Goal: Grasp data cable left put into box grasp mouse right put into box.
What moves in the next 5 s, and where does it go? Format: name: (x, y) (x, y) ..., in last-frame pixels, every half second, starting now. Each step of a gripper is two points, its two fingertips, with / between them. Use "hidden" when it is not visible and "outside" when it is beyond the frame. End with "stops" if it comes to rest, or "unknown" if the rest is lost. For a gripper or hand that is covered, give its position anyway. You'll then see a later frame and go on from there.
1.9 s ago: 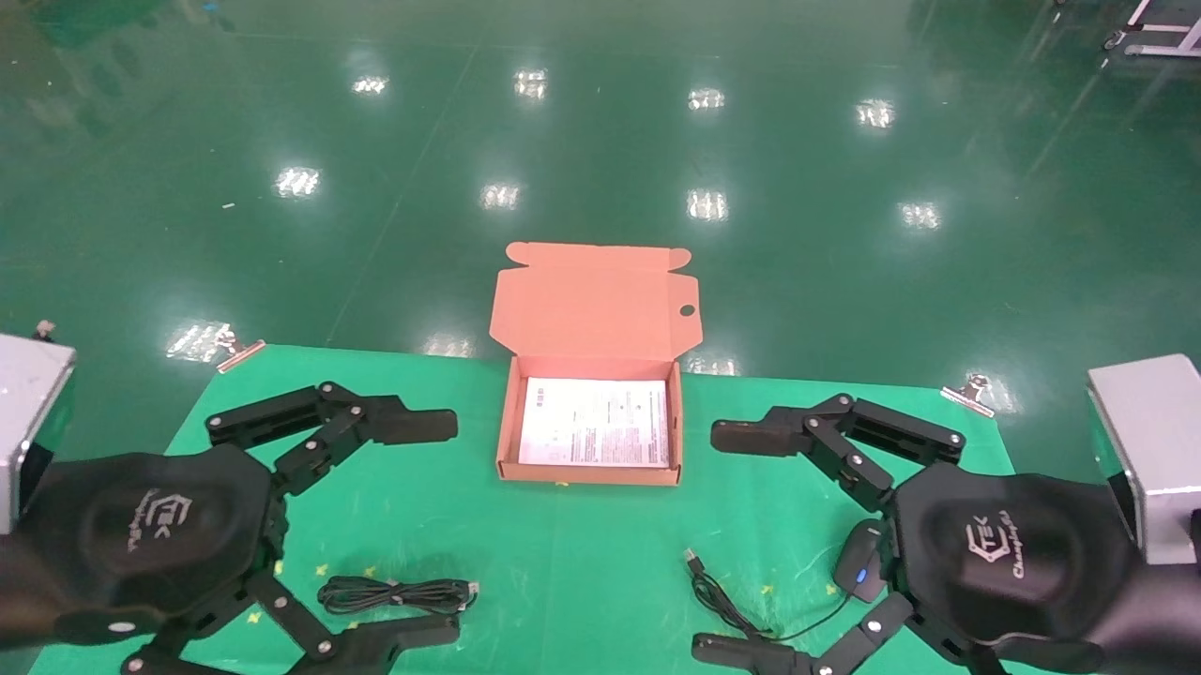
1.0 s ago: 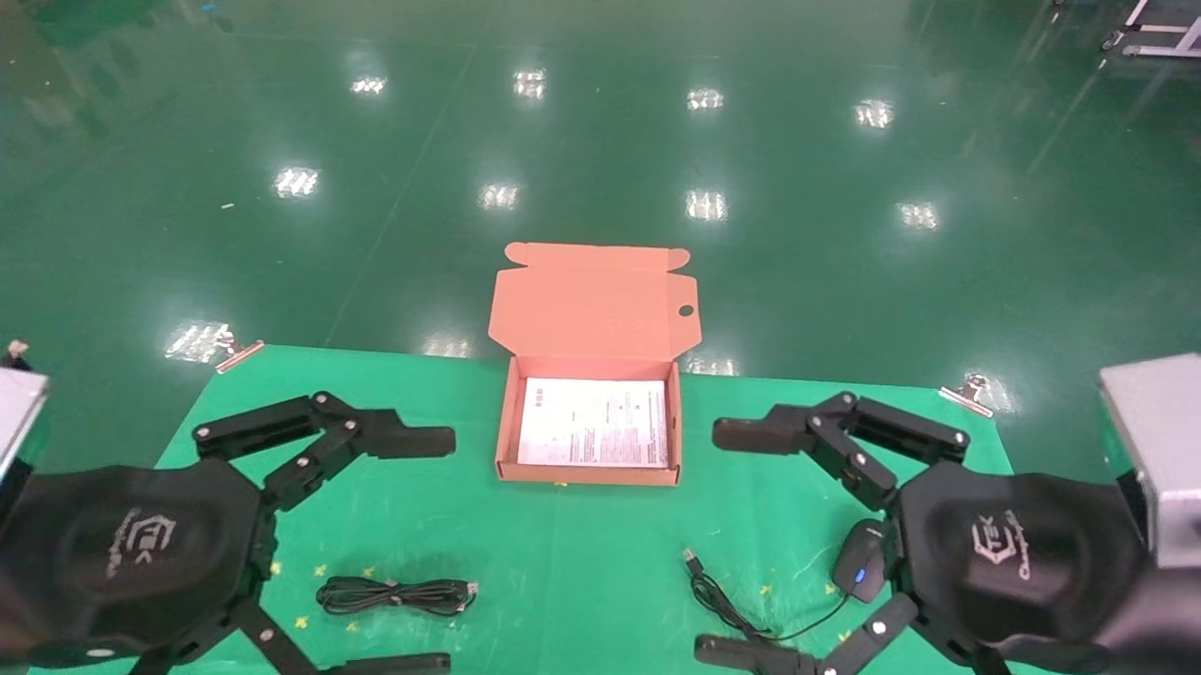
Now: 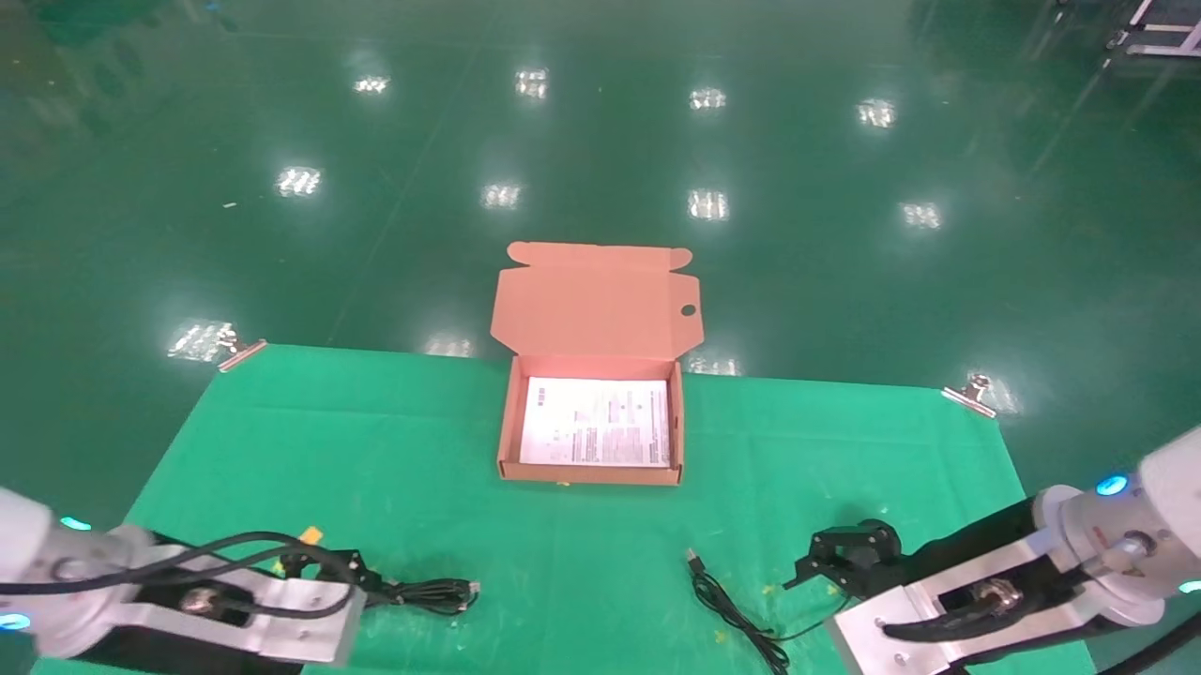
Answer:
coiled black data cable: (396, 594) (396, 594) (396, 594) (396, 594) (396, 594) (396, 594) (396, 595) (399, 597) (389, 524) (402, 378) (423, 245)
black wired mouse: (861, 559) (861, 559) (861, 559) (861, 559) (861, 559) (861, 559) (861, 559) (861, 559) (864, 517) (763, 354) (637, 241)
robot's left gripper: outside/(388, 628) outside/(392, 599) (395, 660)/(398, 582) (402, 647)/(399, 575) (395, 645)/(393, 574) (388, 645)/(387, 577) (394, 636)/(392, 586) (397, 622)/(396, 600) (391, 574)/(390, 564) (399, 390)/(398, 380) (422, 252)/(419, 242)
robot's right gripper: outside/(788, 610) outside/(800, 598) outside/(796, 590) (778, 673)/(768, 593) (758, 673)/(750, 596) (761, 673)/(752, 599) (757, 666)/(750, 607) (752, 650)/(749, 624) (767, 556)/(767, 548) (758, 279)/(760, 272) (624, 110)/(626, 101)

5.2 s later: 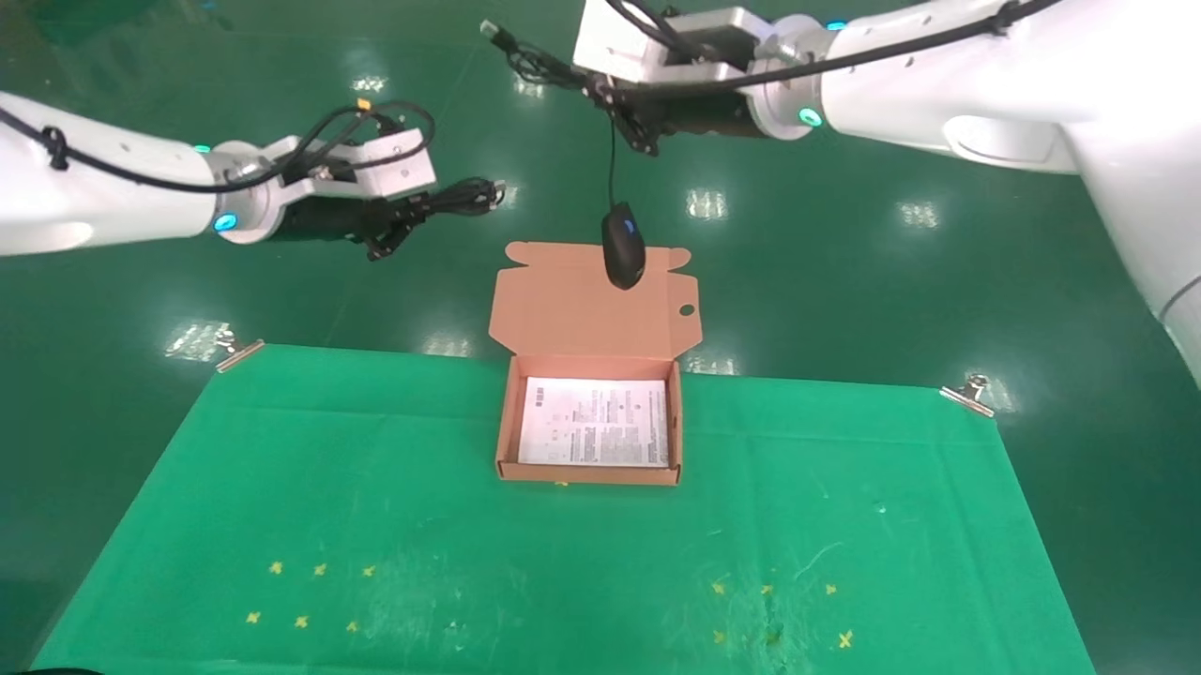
coiled black data cable: (420, 204) (379, 201) (365, 214) (351, 227) (345, 232) (353, 239) (366, 249) (460, 311) (540, 371) (570, 395) (570, 411)
black wired mouse: (623, 246) (595, 253) (590, 324) (585, 395) (584, 433) (572, 435) stops
robot's left gripper: (417, 224)/(414, 214) (375, 221)/(371, 211) (338, 245)/(335, 236) (336, 247)/(333, 238) (335, 248)/(332, 239) (335, 249)/(331, 239) (365, 266)/(361, 257) (460, 324)/(458, 315) (541, 379)/(539, 370) (569, 401)/(567, 392) (567, 405)/(565, 389)
robot's right gripper: (601, 100)/(603, 91) (575, 151)/(576, 143) (537, 248)/(539, 240) (566, 333)/(568, 326) (589, 391)/(591, 385) (577, 406)/(579, 400) (590, 412)/(594, 400) (651, 379)/(663, 347) (723, 362)/(746, 304) (757, 367)/(787, 298) (758, 367)/(788, 298)

